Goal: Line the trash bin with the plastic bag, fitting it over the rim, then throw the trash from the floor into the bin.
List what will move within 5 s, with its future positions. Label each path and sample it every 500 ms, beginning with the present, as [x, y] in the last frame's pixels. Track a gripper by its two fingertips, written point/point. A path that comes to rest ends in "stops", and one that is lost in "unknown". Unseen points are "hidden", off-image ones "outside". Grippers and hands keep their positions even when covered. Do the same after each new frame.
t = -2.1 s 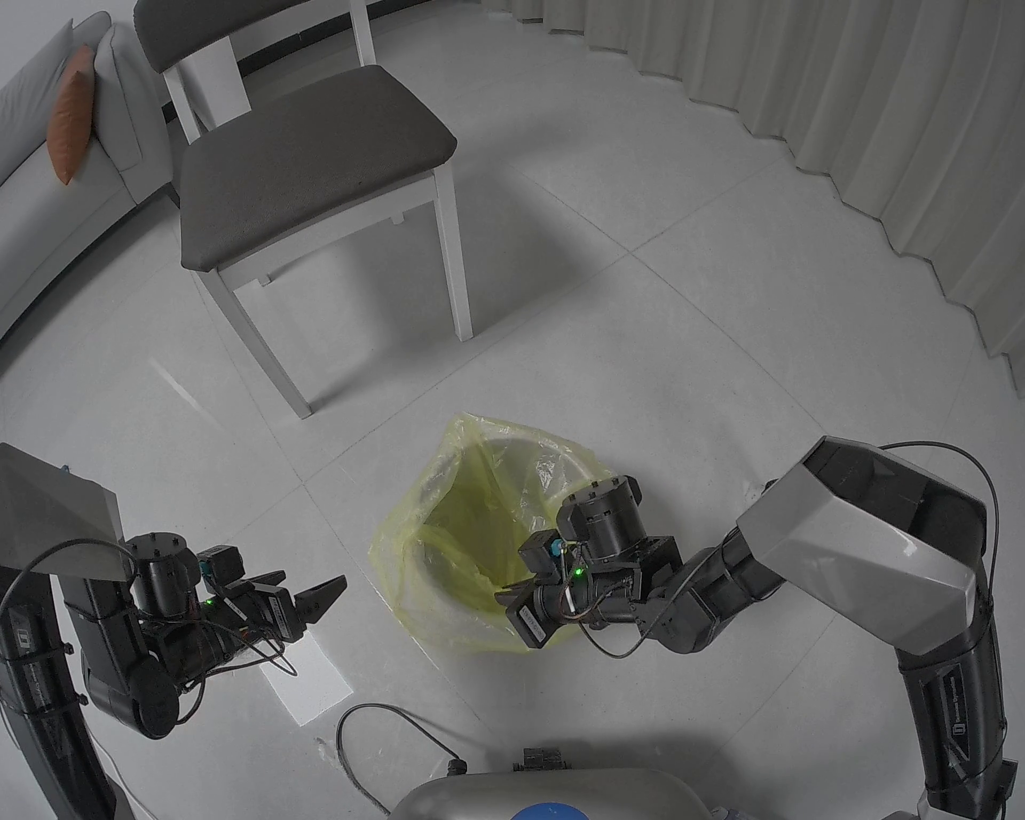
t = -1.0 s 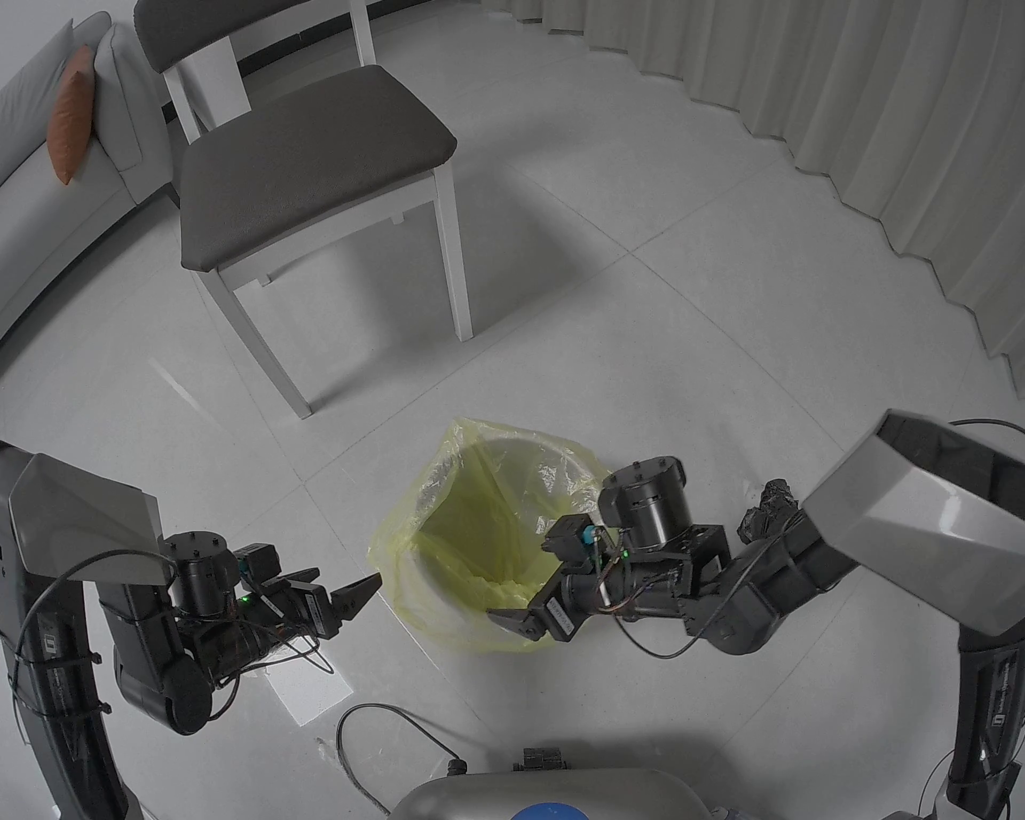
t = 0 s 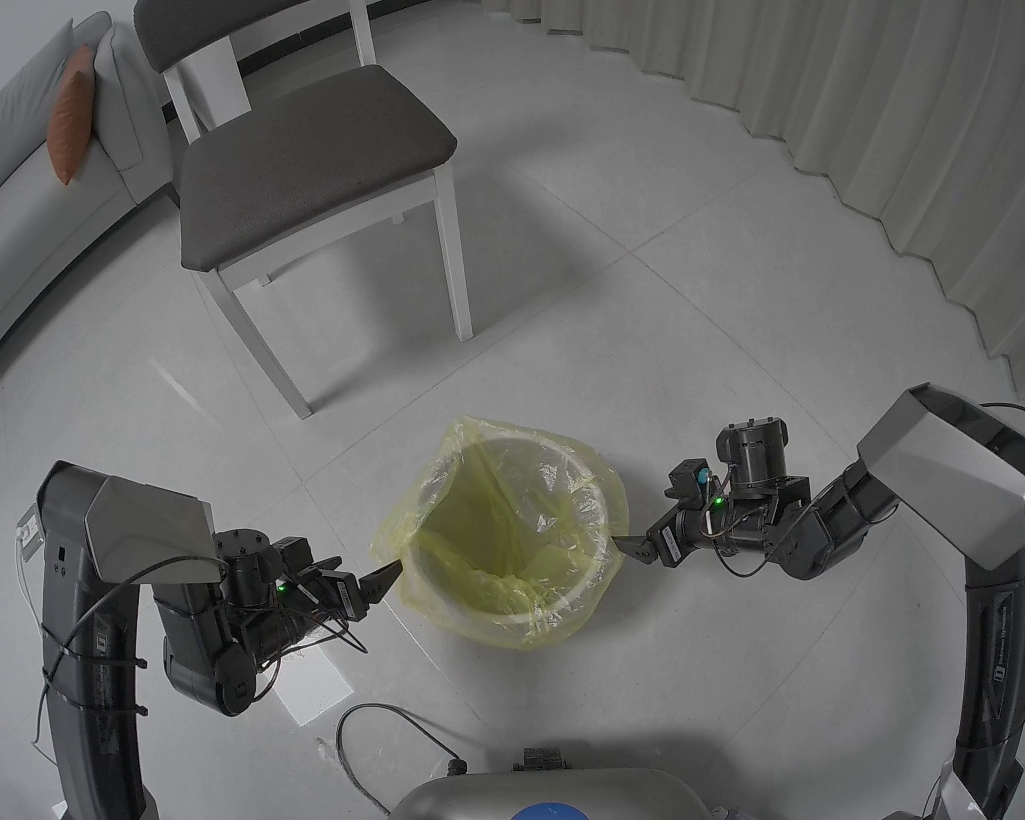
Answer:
crumpled black plastic trash: hidden hidden hidden [772, 519] [772, 519] [772, 519] [750, 493] [682, 486] [594, 502] [506, 519] [511, 529]
robot's left gripper: [343, 565]/[402, 571] [360, 563]/[417, 570] [376, 572]/[433, 581] [355, 590]/[412, 597] [338, 587]/[397, 595] [329, 583]/[389, 591] [326, 582]/[387, 590] [321, 585]/[382, 593] [310, 578]/[372, 587] [300, 574]/[362, 581] [298, 576]/[360, 583]
robot's right gripper: [622, 529]/[674, 488] [609, 550]/[659, 511] [603, 568]/[651, 530] [694, 517]/[743, 482] [759, 491]/[805, 460] [763, 515]/[805, 486] [773, 490]/[776, 488] [712, 396]/[714, 393] [567, 440]/[570, 434] [525, 496]/[528, 492] [536, 512]/[538, 508]

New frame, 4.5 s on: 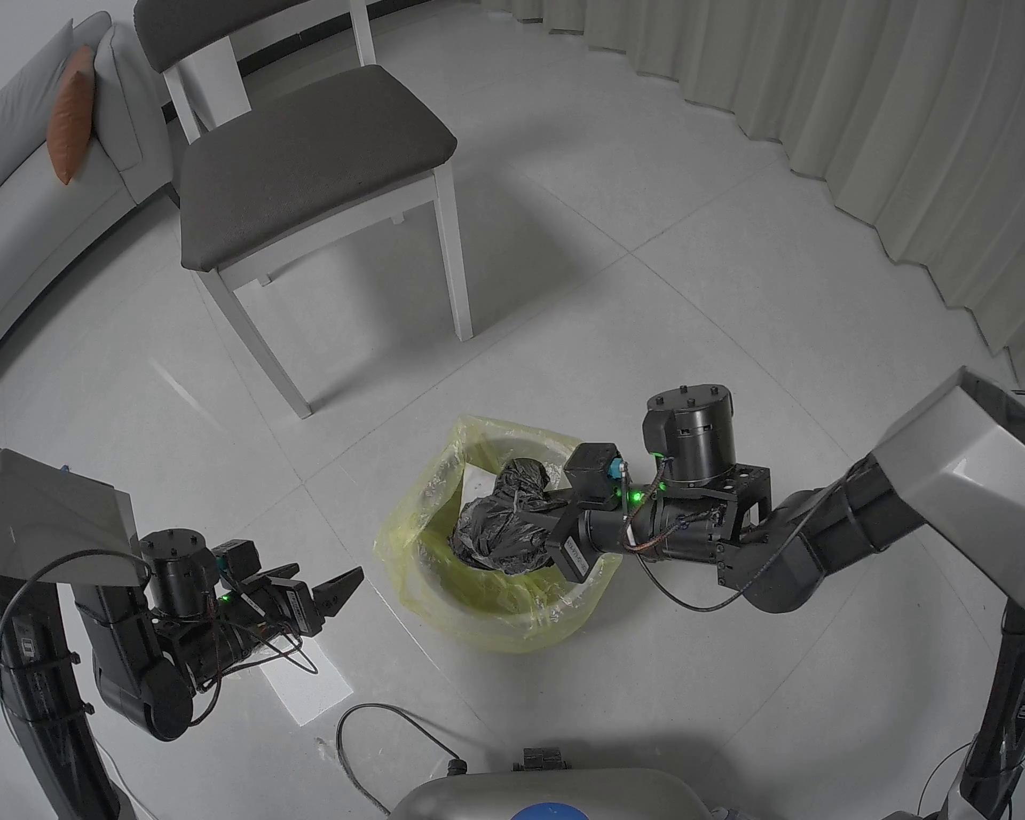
crumpled black plastic trash: [506, 519] [511, 529] [516, 539] [509, 521] [506, 509] [514, 527] [522, 551] stops
robot's left gripper: [300, 574]/[362, 581] [298, 576]/[360, 583] [298, 579]/[360, 586] [296, 581]/[358, 588] [298, 587]/[360, 594] [300, 587]/[363, 594] [300, 589]/[362, 596] [298, 586]/[359, 591] [225, 479]/[288, 484] [137, 483]/[199, 496] [69, 608]/[128, 659]
robot's right gripper: [525, 496]/[528, 492] [536, 512]/[538, 508] [535, 529]/[538, 525] [526, 499]/[529, 496] [522, 487]/[525, 483] [518, 519]/[530, 503] [506, 535]/[552, 474] [543, 501]/[592, 441] [661, 410]/[724, 359] [870, 370]/[931, 331] [1020, 558]/outside

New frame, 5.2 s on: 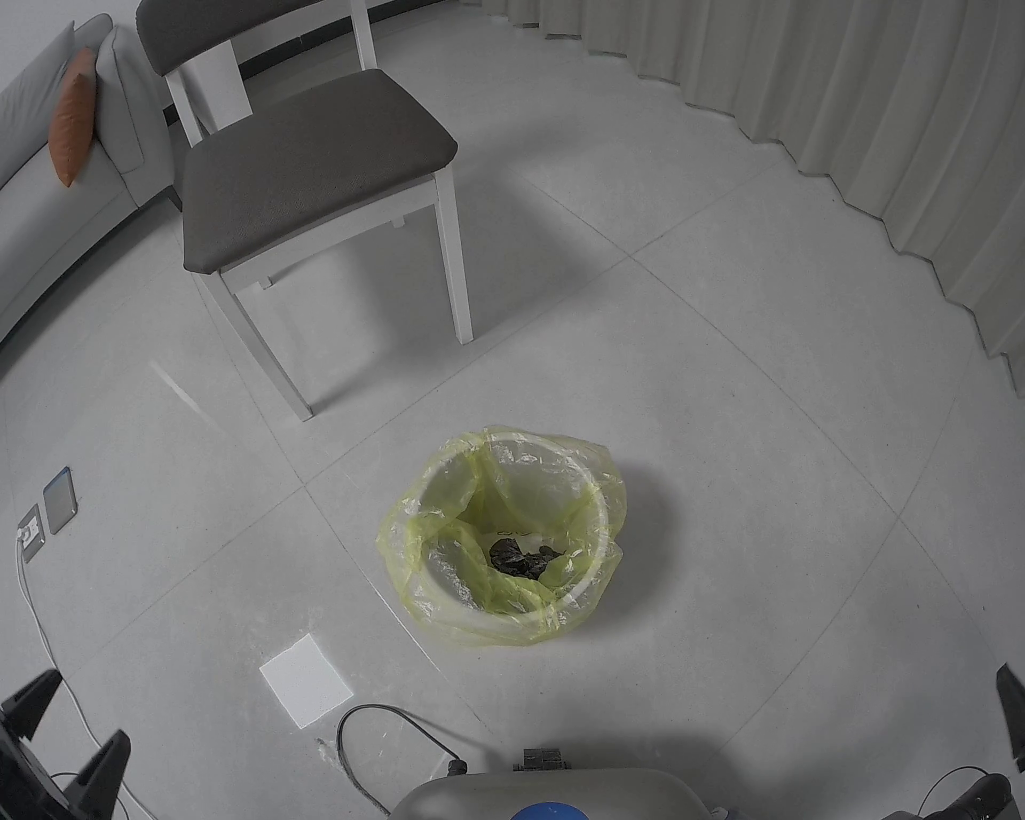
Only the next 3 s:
robot's right gripper: [1007, 654]/outside [967, 686]/[1021, 637] [945, 718]/[999, 652] [989, 661]/outside [961, 694]/outside [973, 679]/outside [976, 673]/outside

